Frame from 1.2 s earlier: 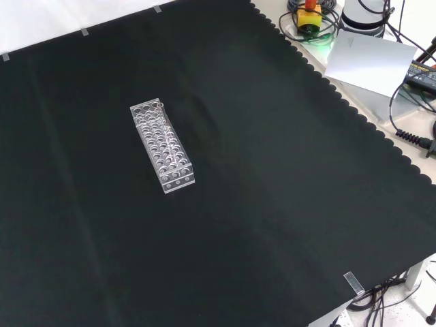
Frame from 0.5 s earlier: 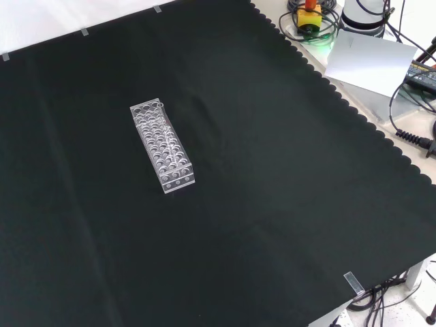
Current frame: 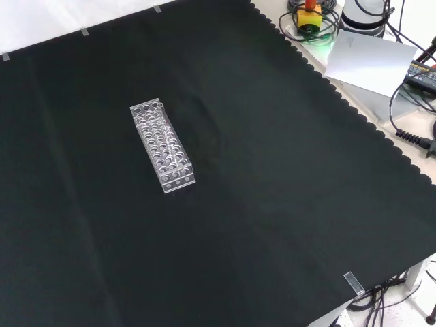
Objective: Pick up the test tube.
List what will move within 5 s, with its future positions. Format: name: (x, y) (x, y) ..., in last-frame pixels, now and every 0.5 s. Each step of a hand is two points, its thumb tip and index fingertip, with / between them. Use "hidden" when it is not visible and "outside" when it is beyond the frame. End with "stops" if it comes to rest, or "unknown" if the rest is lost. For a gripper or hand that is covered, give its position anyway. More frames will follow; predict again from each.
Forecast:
white five-fingered robot hand: outside outside (205, 17)/(143, 7) (199, 38)/(137, 31) (196, 59)/(138, 54) (193, 80)/(141, 78) (190, 93)/(141, 93) (189, 99)/(140, 102) (188, 104)/(142, 108) (186, 109)/(146, 113) (185, 114)/(149, 117)

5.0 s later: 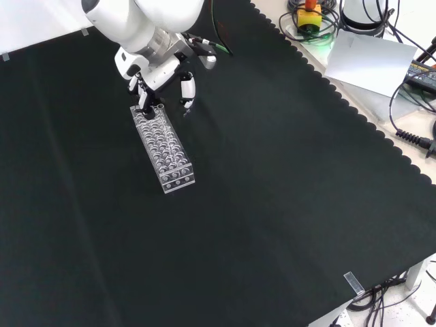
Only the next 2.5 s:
clear glass test tube: (165, 126) (168, 125) (166, 118) (163, 110) (156, 96) (146, 74)
white five-fingered robot hand: (185, 114)/(149, 117) (180, 117)/(159, 115) (174, 112)/(159, 107) (169, 106)/(157, 98) (162, 92)/(151, 83) (156, 68)/(143, 60)

